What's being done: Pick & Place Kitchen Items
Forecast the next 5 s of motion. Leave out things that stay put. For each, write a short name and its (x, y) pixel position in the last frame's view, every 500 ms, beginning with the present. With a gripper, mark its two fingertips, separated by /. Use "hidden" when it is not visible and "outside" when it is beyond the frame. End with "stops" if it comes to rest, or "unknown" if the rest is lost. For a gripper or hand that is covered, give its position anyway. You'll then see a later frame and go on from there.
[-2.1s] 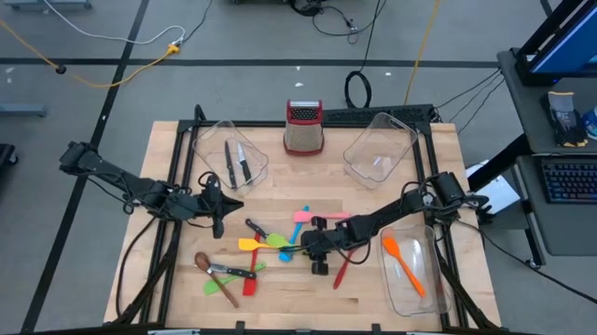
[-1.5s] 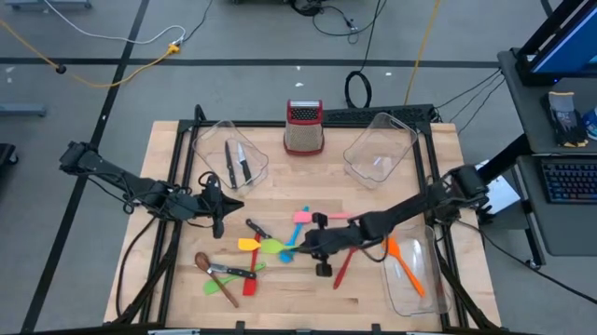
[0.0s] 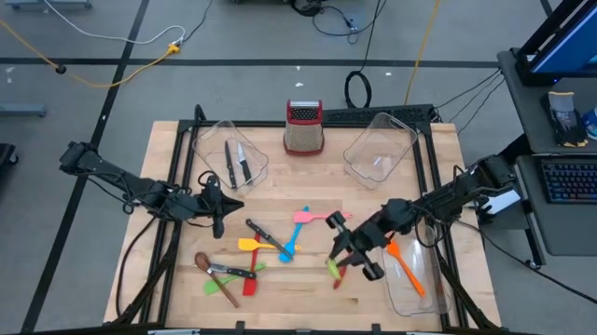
light green silicone spoon: (331, 261) (340, 218) (348, 176) (354, 146) (347, 141) (335, 141) (358, 130) (368, 127) (372, 124) (378, 126) (384, 129)
robot's right gripper: (330, 267)/(328, 263) (314, 214)/(315, 210) (334, 172)/(336, 170) (354, 151)/(357, 150) (345, 147)/(348, 145) (345, 145)/(347, 143) (373, 131)/(374, 129) (381, 129)/(381, 127) (384, 124)/(385, 122) (390, 123)/(392, 121) (388, 140)/(390, 139)

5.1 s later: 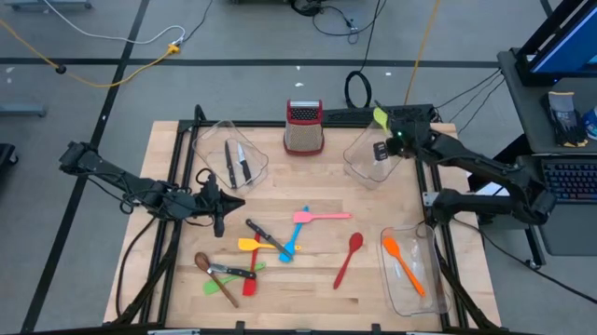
light green silicone spoon: (385, 129) (384, 138) (384, 146) (382, 152) (378, 155) (375, 158) stops
robot's right gripper: (386, 143)/(389, 143) (382, 153)/(385, 154) (381, 159)/(384, 159) (377, 159)/(380, 160) (374, 160)/(377, 161) (373, 160)/(378, 161) (373, 156)/(375, 156) (371, 159)/(371, 159) (359, 184)/(359, 184) (367, 194)/(367, 194) (370, 198)/(370, 198)

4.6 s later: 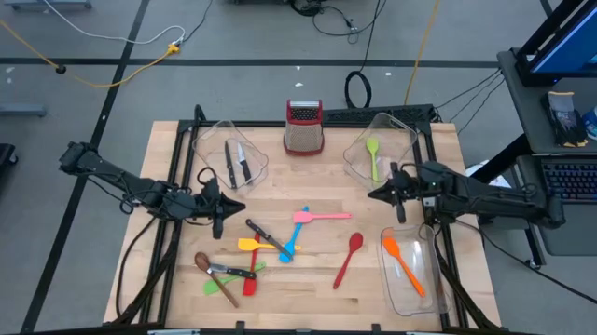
robot's left gripper: (246, 205)/(246, 207) (249, 207)/(249, 208) (245, 232)/(245, 232) (234, 261)/(234, 261) (210, 287)/(210, 287) (209, 287)/(213, 287) (210, 285)/(223, 284) (211, 285)/(223, 283) (212, 281)/(220, 281) (214, 278)/(215, 278) (211, 280)/(211, 280)

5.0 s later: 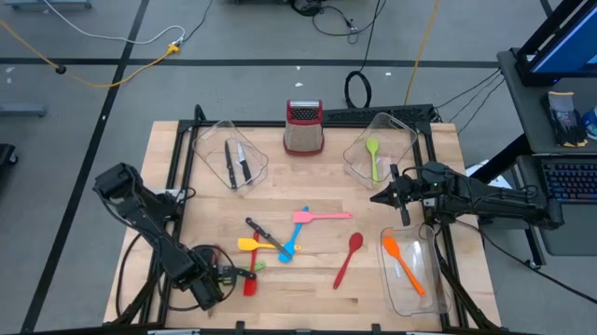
brown wooden spoon: (214, 278) (235, 256) (257, 234) (299, 222) (336, 211) (347, 213) (347, 217) (347, 217) (348, 219) (350, 222) (355, 229)
robot's left gripper: (211, 280)/(211, 280) (220, 272)/(221, 272) (260, 242)/(260, 242) (314, 227)/(314, 227) (337, 218)/(337, 219) (346, 221)/(346, 221) (345, 223)/(345, 224) (345, 223)/(345, 223) (345, 227)/(345, 227) stops
robot's right gripper: (370, 200)/(370, 200) (370, 200)/(370, 200) (371, 205)/(371, 205) (383, 218)/(383, 218) (378, 224)/(378, 224) (353, 234)/(349, 227) (343, 243)/(333, 227) (346, 246)/(335, 230) (349, 250)/(337, 234) (347, 249)/(338, 237) (343, 244)/(340, 241)

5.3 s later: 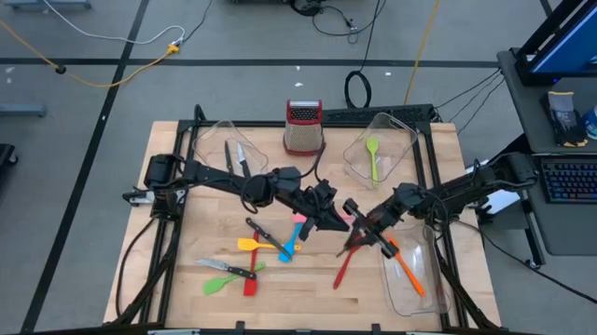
brown wooden spoon: (359, 234) (354, 224) (358, 190) (367, 150) (379, 132) (386, 129) (381, 141) (378, 143) (376, 146) (377, 146) (381, 150)
robot's left gripper: (348, 229)/(348, 230) (345, 225)/(344, 228) (348, 203)/(348, 206) (348, 198)/(348, 201) (347, 192)/(347, 196) (344, 200)/(344, 204) (340, 205)/(340, 209) stops
robot's right gripper: (345, 246)/(344, 245) (340, 239)/(339, 238) (344, 197)/(344, 196) (356, 151)/(357, 151) (368, 138)/(368, 137) (373, 143)/(373, 143) (371, 153)/(372, 153) (371, 157)/(373, 157) (370, 158)/(372, 158) (372, 156)/(373, 156) (377, 160)/(378, 160)

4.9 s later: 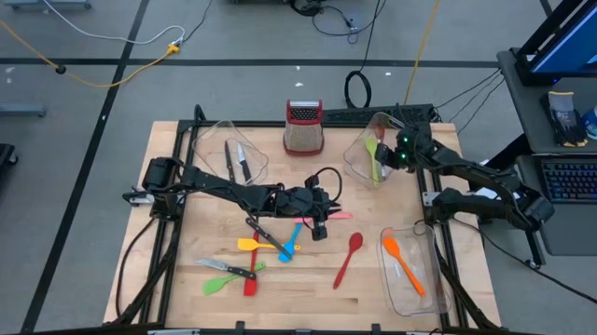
robot's left gripper: (340, 206)/(340, 210) (340, 206)/(340, 210) (339, 206)/(340, 210) (333, 222)/(334, 226) (306, 244)/(307, 248) (303, 255)/(304, 259) (288, 245)/(289, 249) (253, 256)/(255, 259) (234, 272)/(235, 276) (235, 268)/(236, 272) (234, 262)/(236, 275)
robot's right gripper: (377, 160)/(378, 160) (377, 159)/(378, 160) (375, 160)/(378, 161) (372, 157)/(376, 159) (376, 150)/(376, 150) (377, 156)/(377, 156) (378, 173)/(378, 173) (379, 181)/(379, 181) (374, 183)/(374, 183) stops

